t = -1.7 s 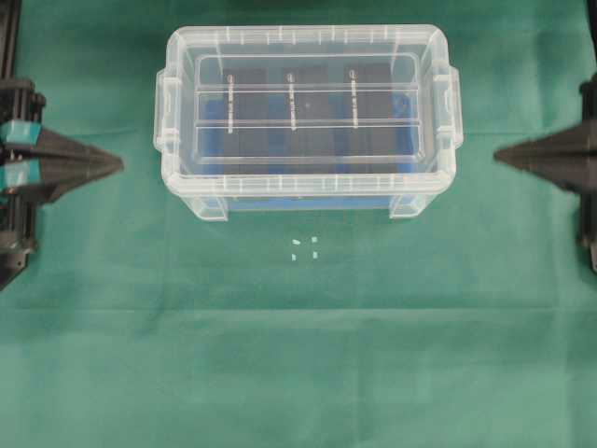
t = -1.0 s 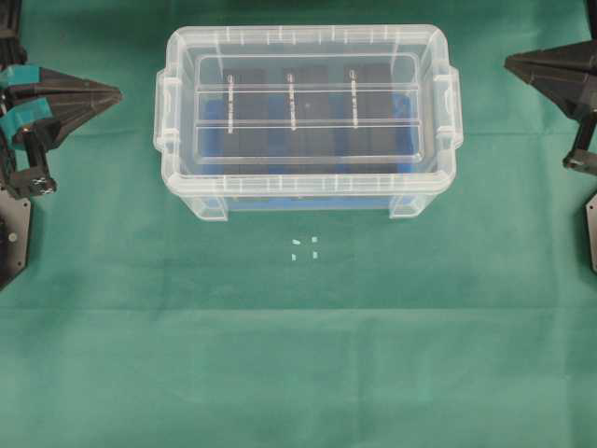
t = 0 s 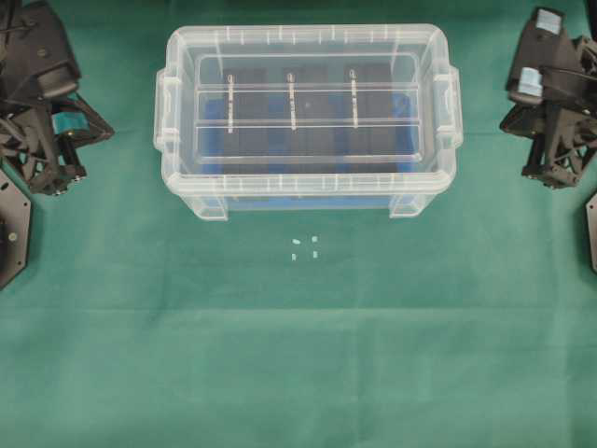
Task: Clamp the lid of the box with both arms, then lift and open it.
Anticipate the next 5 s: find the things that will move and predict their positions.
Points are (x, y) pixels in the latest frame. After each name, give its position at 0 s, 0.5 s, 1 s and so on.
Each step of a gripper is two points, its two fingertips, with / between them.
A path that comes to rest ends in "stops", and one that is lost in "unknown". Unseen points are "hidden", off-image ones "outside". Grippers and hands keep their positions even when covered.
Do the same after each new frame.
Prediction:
clear plastic lid: (308, 108) (308, 108) (308, 108) (308, 108) (310, 108) (311, 107) (311, 106) (310, 99) (311, 91) (312, 91) (312, 119)
robot's left gripper: (108, 131)/(108, 132) (106, 133)/(107, 134) (108, 133)/(108, 134) (131, 129)/(131, 130) (160, 127)/(160, 127) (161, 126)/(161, 127) (162, 126)/(162, 127) (157, 122)/(157, 123) (153, 112)/(153, 113) (152, 113)/(152, 114) (151, 138)/(151, 139)
robot's right gripper: (510, 125)/(511, 123) (504, 118)/(505, 115) (506, 117)/(506, 114) (493, 113)/(493, 110) (470, 105)/(471, 102) (460, 102)/(461, 99) (459, 102)/(460, 99) (458, 95)/(459, 92) (467, 83)/(468, 80) (470, 81)/(470, 78) (467, 103)/(468, 100)

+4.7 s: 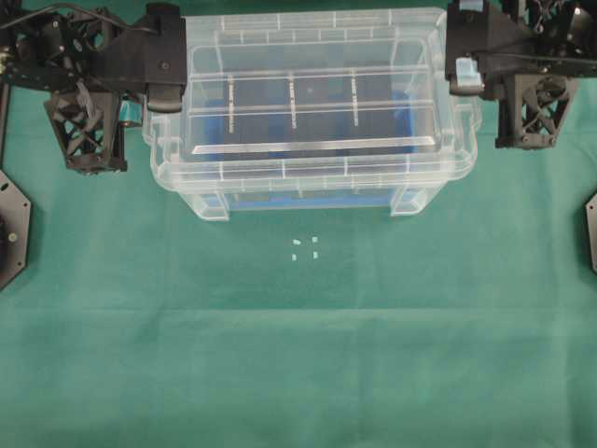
clear plastic lid: (312, 96) (312, 138) (313, 192) (314, 243) (312, 275) (311, 289) (310, 300) (309, 314) (309, 323) stops
robot's left gripper: (150, 119)/(150, 120) (151, 160)/(151, 161) (153, 211)/(153, 212) (156, 266)/(156, 267) (155, 296)/(155, 298) (154, 297)/(154, 298) (157, 305)/(157, 306) (170, 323)/(169, 324) (186, 333)/(186, 333) (183, 329)/(183, 330) (179, 325)/(179, 326)
robot's right gripper: (468, 86)/(469, 83) (464, 122)/(465, 119) (468, 168)/(469, 165) (464, 231)/(464, 228) (461, 264)/(461, 261) (459, 272)/(459, 269) (454, 281)/(454, 277) (438, 300)/(438, 297) (431, 316)/(431, 313) stops

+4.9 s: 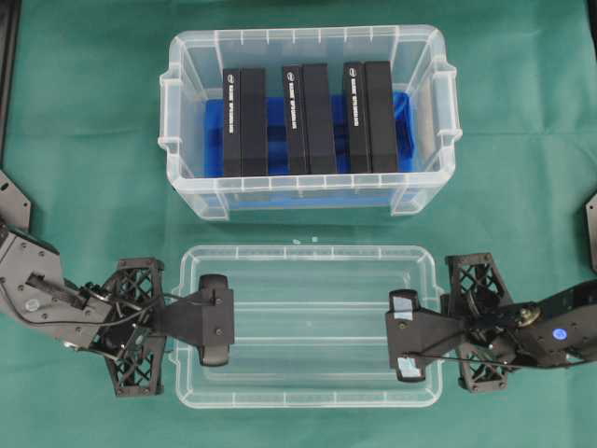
robot's left gripper: (182, 328)/(182, 329) (164, 320)/(164, 321) (141, 327)/(141, 328) (143, 330)/(143, 330) (161, 329)/(162, 330) (166, 330)/(166, 331) (181, 269)/(181, 270) (177, 179)/(177, 180) (155, 110)/(155, 111) (144, 99)/(144, 100) (145, 101)/(146, 102)
robot's right gripper: (428, 319)/(428, 316) (441, 316)/(441, 313) (461, 314)/(461, 311) (458, 313)/(459, 310) (454, 321)/(454, 318) (443, 318)/(444, 314) (445, 236)/(446, 232) (467, 129)/(468, 126) (488, 69)/(489, 65) (488, 65)/(490, 62) (485, 70)/(486, 66)

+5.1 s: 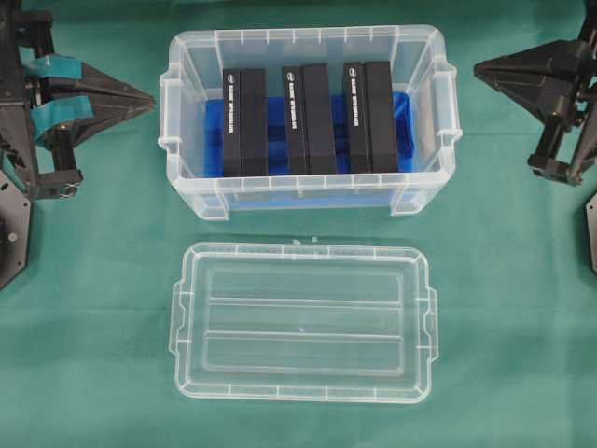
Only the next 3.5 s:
robot's left gripper: (145, 101)/(145, 102) (146, 101)/(146, 102) (146, 101)/(146, 102) (147, 102)/(148, 104) (150, 119)/(150, 120) (150, 121)/(150, 122) (141, 119)/(141, 120) (137, 121)/(137, 122)
robot's right gripper: (485, 70)/(486, 66) (485, 69)/(486, 66) (485, 71)/(486, 67) (483, 73)/(485, 69) (480, 84)/(481, 80) (478, 89)/(479, 86) stops

